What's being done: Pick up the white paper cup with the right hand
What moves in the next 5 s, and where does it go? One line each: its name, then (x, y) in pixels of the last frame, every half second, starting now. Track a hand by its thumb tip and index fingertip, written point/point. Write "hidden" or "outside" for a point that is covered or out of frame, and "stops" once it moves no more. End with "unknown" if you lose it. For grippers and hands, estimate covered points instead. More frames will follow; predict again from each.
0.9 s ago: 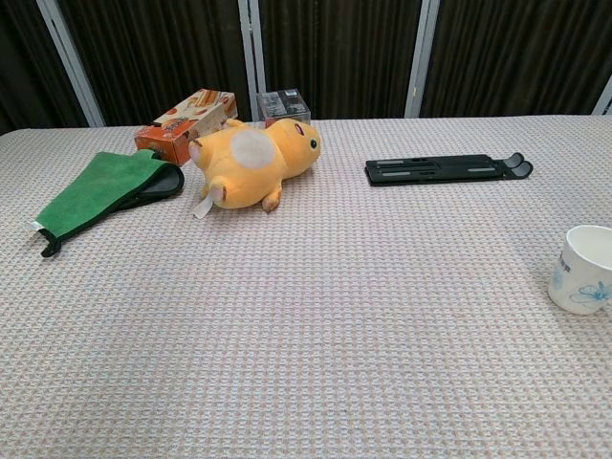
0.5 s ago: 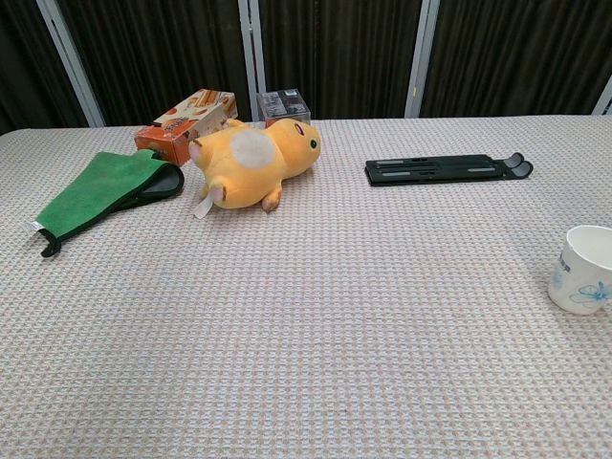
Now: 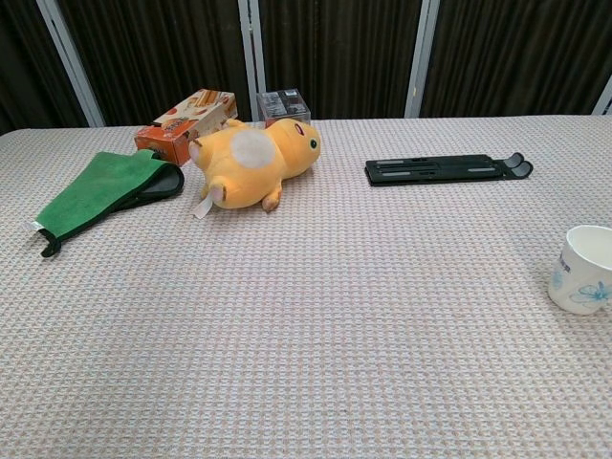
white paper cup: (587, 270) (587, 270) (587, 270) (587, 270) (580, 264) (540, 254) (527, 250) (559, 253) (577, 252) (578, 253) (583, 254)
right robot hand: outside outside (610, 277)/(593, 201) (610, 277)/(586, 222) (603, 274)/(583, 227) (555, 264)/(547, 218) (540, 260)/(540, 217) (575, 268)/(568, 217) (588, 274)/(573, 207) (564, 280)/(549, 220) (553, 277)/(545, 231)

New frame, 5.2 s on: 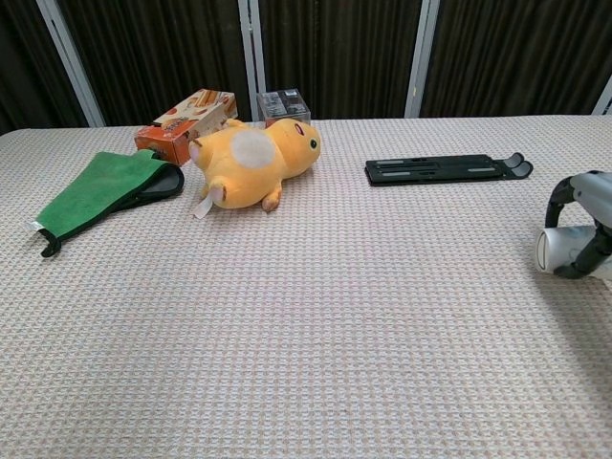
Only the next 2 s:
white paper cup: (586, 253) (557, 203) (530, 219) (528, 241) (544, 257)
right robot hand: (555, 272)/(550, 230) (519, 205)/(535, 166) (499, 215)/(524, 181) (498, 234)/(526, 200) (521, 246)/(544, 208)

